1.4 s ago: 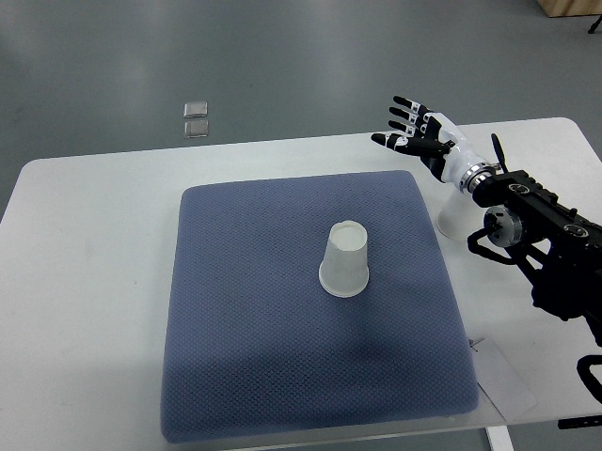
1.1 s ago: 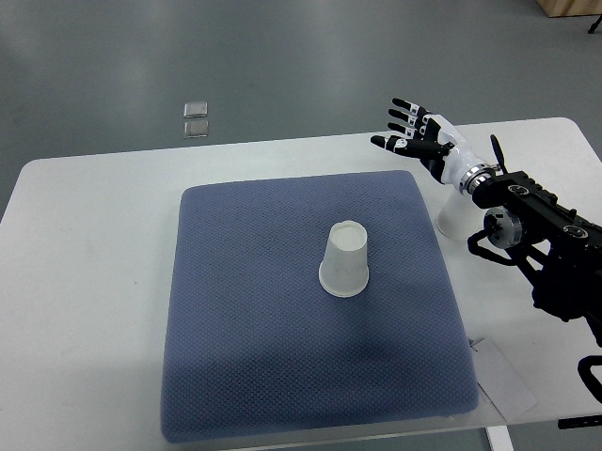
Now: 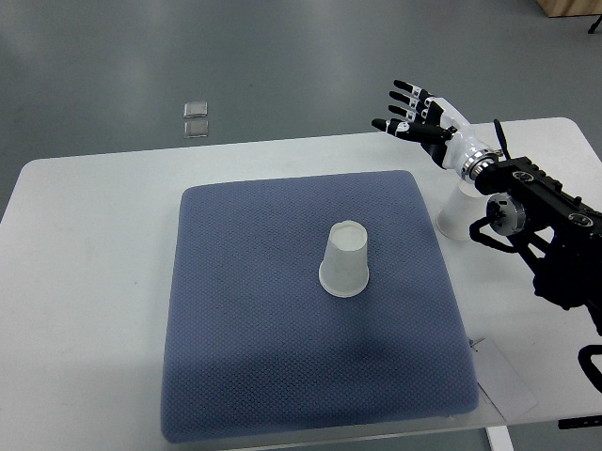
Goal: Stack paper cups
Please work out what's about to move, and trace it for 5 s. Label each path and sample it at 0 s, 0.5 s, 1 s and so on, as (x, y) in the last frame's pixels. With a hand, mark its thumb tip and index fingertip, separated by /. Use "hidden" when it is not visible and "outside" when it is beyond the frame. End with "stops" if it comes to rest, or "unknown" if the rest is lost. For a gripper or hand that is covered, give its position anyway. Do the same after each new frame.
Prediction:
white paper cup: (461, 209) (461, 209) (461, 209) (461, 209) (461, 209) (462, 208) (460, 206) (443, 141) (377, 148) (345, 178) (353, 202)
five-fingered robot hand: (373, 123)/(395, 83) (379, 120)/(400, 77) (424, 161)/(405, 97) (448, 211)/(407, 160) (471, 218)/(428, 171) (477, 211)/(442, 178) (472, 203)/(448, 181) (459, 137)/(434, 116) (398, 141)/(364, 122) (369, 168)/(329, 153) (373, 190)/(335, 177)

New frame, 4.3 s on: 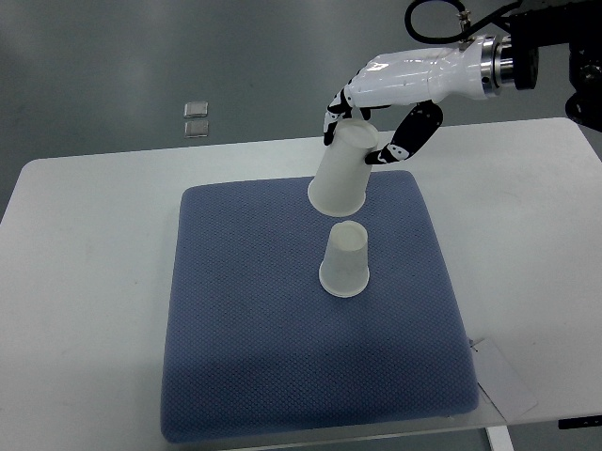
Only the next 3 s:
white paper cup: (342, 169) (350, 192) (349, 209) (346, 237) (345, 253) stops
five-fingered robot hand: (367, 160)/(326, 143) (372, 182)/(332, 167) (371, 198)/(332, 185) (377, 210)/(317, 180) (387, 191)/(334, 151) (395, 152)/(378, 112) (403, 113)/(421, 73)

